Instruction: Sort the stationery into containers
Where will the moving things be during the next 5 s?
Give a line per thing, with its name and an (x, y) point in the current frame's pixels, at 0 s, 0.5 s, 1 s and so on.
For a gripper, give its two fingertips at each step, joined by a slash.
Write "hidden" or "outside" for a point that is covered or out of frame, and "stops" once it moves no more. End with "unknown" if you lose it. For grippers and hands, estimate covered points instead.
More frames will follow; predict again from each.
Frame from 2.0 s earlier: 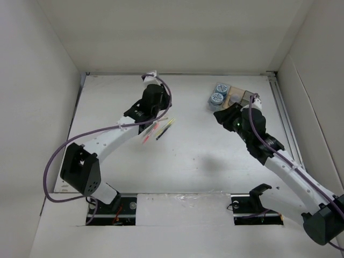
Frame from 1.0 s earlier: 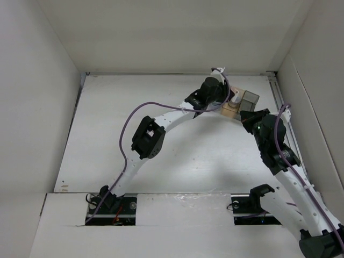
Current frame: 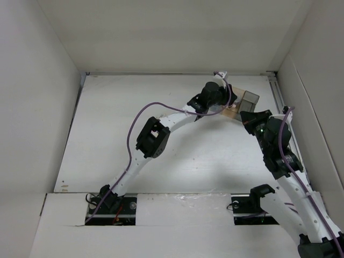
robot's left gripper: (230, 95)/(236, 97) (212, 97)/(219, 99) (163, 105)/(175, 102) (157, 119)/(168, 116) (157, 117)/(168, 114) (156, 117)/(167, 114) (158, 117)/(167, 114) (181, 101)/(191, 100) (216, 94)/(225, 94) (232, 96)/(241, 98) (232, 99)/(241, 101)
robot's right gripper: (242, 111)/(242, 111) (242, 111)/(242, 111) (235, 113)/(236, 114) (233, 113)/(234, 114) (232, 113)/(233, 114) (232, 113)/(233, 114) (231, 113)/(233, 114) (234, 111)/(235, 113) (239, 110)/(240, 112) stops

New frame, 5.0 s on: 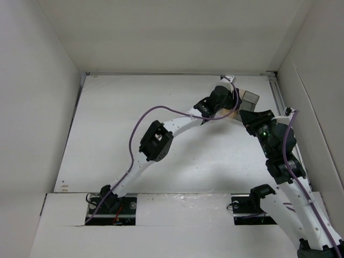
black pen: hidden hidden hidden (164, 132) (164, 132) (164, 132) (164, 132) (164, 131) (171, 133) (175, 134) hidden
yellow highlighter pen: hidden (165, 127) hidden (165, 127) (165, 127) (165, 127) hidden hidden (159, 124) stops
robot's left gripper: (232, 99)/(241, 101) (229, 102)/(240, 104) (229, 93)/(238, 95) (168, 90)/(175, 88) (143, 125)/(152, 121) (132, 122)/(140, 117) (137, 123)/(146, 119) (138, 123)/(147, 119) (139, 123)/(147, 119) (140, 126)/(149, 122) (143, 127)/(151, 123)
robot's right gripper: (241, 110)/(242, 112) (241, 110)/(242, 112) (241, 111)/(242, 111) (221, 116)/(222, 117) (182, 128)/(182, 128) (162, 128)/(164, 129) (162, 131)/(164, 131) (163, 132)/(165, 132) (171, 135)/(172, 135) (177, 136)/(178, 136) (228, 105)/(228, 105)

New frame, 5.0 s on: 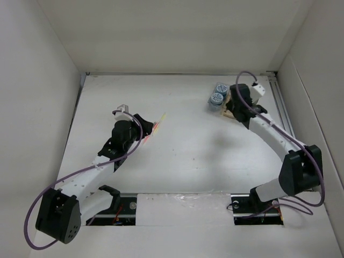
robot's left gripper: (143, 127)/(152, 123) (145, 126)/(153, 123) (146, 126)/(153, 123) (146, 127)/(154, 124) (145, 127)/(149, 126) (150, 129)/(153, 127) (151, 129)/(155, 128) (155, 129)/(158, 129) (157, 129)/(159, 128) (166, 132)/(169, 131) (172, 135)/(177, 134)
robot's right gripper: (232, 104)/(232, 104) (255, 104)/(255, 104) (249, 106)/(249, 107) (246, 104)/(249, 107) (226, 98)/(226, 98) (192, 113)/(192, 113) (195, 117)/(196, 118) (194, 117)/(196, 117) (191, 116)/(195, 118) (185, 118)/(191, 121) (181, 126)/(186, 128)

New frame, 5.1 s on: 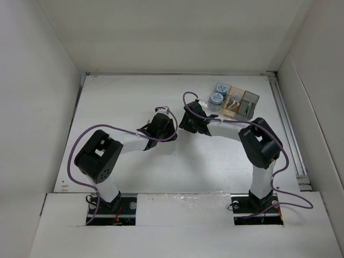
yellow highlighter pen: hidden (174, 128) hidden hidden (194, 116) (192, 117) (190, 117) (207, 102) (230, 102) (245, 107) (246, 108)
robot's left gripper: (171, 135)/(177, 135) (152, 122)/(159, 121) (146, 122)/(154, 120) (147, 122)/(155, 121) (148, 123)/(156, 121) (148, 123)/(156, 122) (149, 124)/(156, 122) (150, 125)/(158, 123) (153, 125)/(160, 124) stops
robot's right gripper: (180, 126)/(185, 128) (168, 124)/(173, 126) (171, 129)/(175, 130) (184, 115)/(193, 118) (188, 115)/(199, 119) (191, 119)/(196, 121) (191, 120)/(192, 120) (201, 109)/(202, 109) (247, 105)/(247, 106) (249, 105)/(249, 106) (246, 102)/(249, 106)

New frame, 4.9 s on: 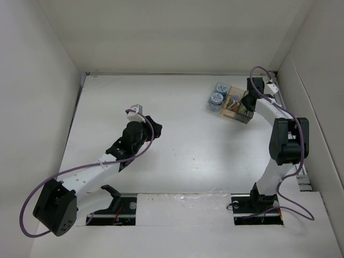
pink highlighter pen: (150, 134) (150, 134) hidden hidden hidden (165, 130) (175, 128) (181, 125) (205, 112) (239, 102) (244, 107)
robot's left gripper: (154, 127)/(161, 125) (152, 128)/(157, 127) (150, 134)/(156, 132) (148, 137)/(154, 135) (151, 136)/(153, 135) (161, 134)/(163, 134) (174, 130)/(176, 129) (178, 132)/(180, 131) (173, 127)/(182, 128) (167, 126)/(177, 128) (167, 126)/(177, 128)
robot's right gripper: (247, 103)/(249, 106) (240, 100)/(240, 100) (212, 111)/(214, 112) (208, 111)/(211, 113) (205, 111)/(209, 113) (198, 113)/(205, 117) (180, 121)/(188, 124) (178, 123)/(180, 124) (198, 107)/(199, 108) (259, 93)/(260, 94) (259, 100)/(260, 101)

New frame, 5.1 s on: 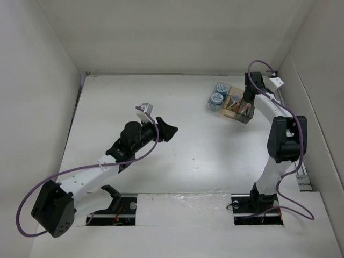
grey pen: hidden hidden hidden hidden hidden hidden (160, 125) (173, 121) (200, 114) (243, 107) (242, 108)
robot's left gripper: (167, 126)/(177, 128) (167, 127)/(176, 128) (159, 129)/(165, 128) (142, 134)/(148, 131) (140, 136)/(146, 134) (146, 133)/(148, 132) (161, 126)/(163, 126) (171, 128)/(172, 128) (161, 126)/(175, 127) stops
robot's right gripper: (257, 99)/(258, 100) (250, 99)/(255, 104) (246, 98)/(246, 99) (213, 106)/(215, 108) (202, 112)/(205, 114) (194, 115)/(199, 117) (178, 118)/(185, 122) (167, 123)/(169, 124) (192, 108)/(193, 109) (256, 92)/(256, 93) (253, 101)/(254, 102)

